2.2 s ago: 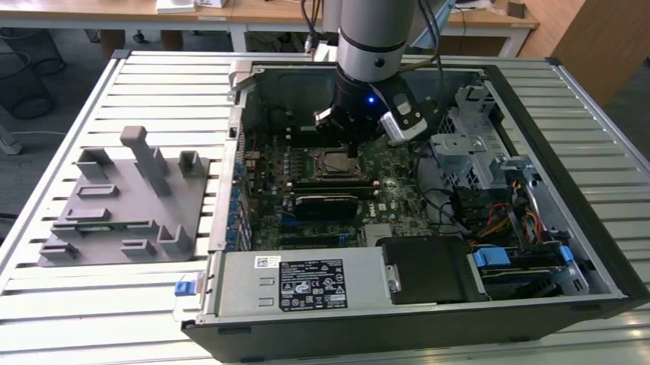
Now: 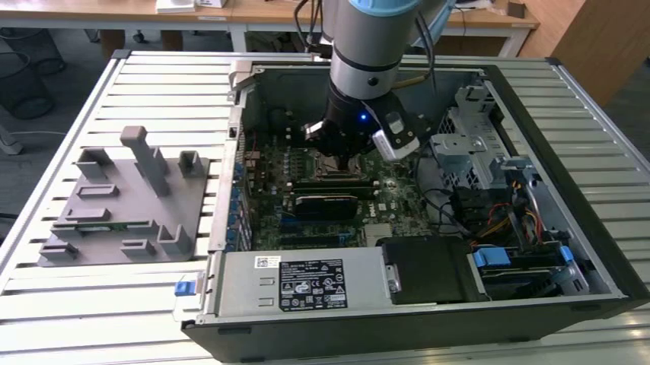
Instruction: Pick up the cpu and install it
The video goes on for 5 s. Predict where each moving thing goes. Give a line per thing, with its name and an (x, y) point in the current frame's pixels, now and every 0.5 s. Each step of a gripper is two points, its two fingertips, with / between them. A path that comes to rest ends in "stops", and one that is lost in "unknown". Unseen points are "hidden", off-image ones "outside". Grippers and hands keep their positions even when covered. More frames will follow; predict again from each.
gripper: (342, 170)/(341, 170) (336, 172)/(336, 172) (333, 174)/(332, 174) (330, 176)/(330, 176) (330, 176)/(330, 176) (329, 179)/(329, 179) (328, 180)/(328, 180) stops

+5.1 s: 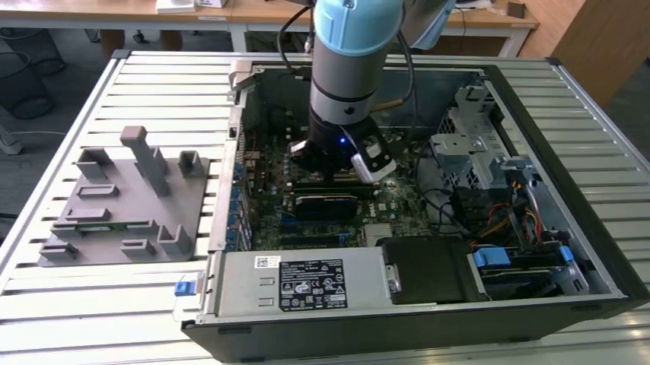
gripper: (326, 184)/(326, 184) (324, 184)/(324, 184) (322, 184)/(322, 184) (321, 184)/(321, 184) (320, 185)/(320, 185) (319, 186)/(319, 186) (317, 187)/(317, 187) stops

